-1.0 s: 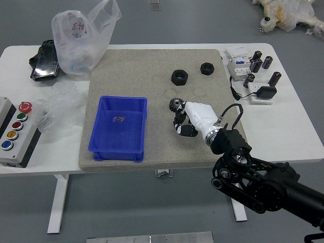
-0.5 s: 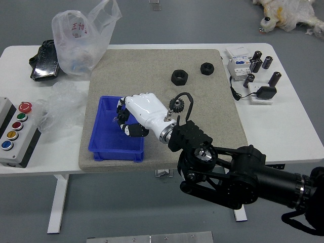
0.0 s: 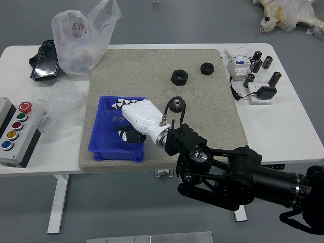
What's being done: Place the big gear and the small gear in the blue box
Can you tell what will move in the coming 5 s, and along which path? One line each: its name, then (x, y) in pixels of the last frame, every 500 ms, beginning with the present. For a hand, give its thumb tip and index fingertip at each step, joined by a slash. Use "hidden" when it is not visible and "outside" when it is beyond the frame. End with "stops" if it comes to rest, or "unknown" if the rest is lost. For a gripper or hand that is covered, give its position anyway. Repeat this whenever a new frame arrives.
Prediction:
small black gear: (126, 132) (138, 133) (138, 133) (138, 133) (138, 133) (138, 133) (138, 133) (138, 133) hidden (137, 134) (137, 134)
big black gear: (177, 105) (177, 105) (177, 105) (176, 105) (175, 106) (168, 102) (133, 103) (116, 123) (117, 142) (117, 146) (117, 146)
white five-fingered robot hand: (118, 132)/(111, 107) (123, 113)/(124, 75) (158, 104)/(163, 74) (173, 113)/(177, 89) (174, 112)/(175, 97) (168, 109)/(168, 94) (134, 112)/(131, 93) (119, 126)/(113, 102) (124, 119)/(124, 85) (157, 88)/(166, 59) (223, 73)/(219, 63)

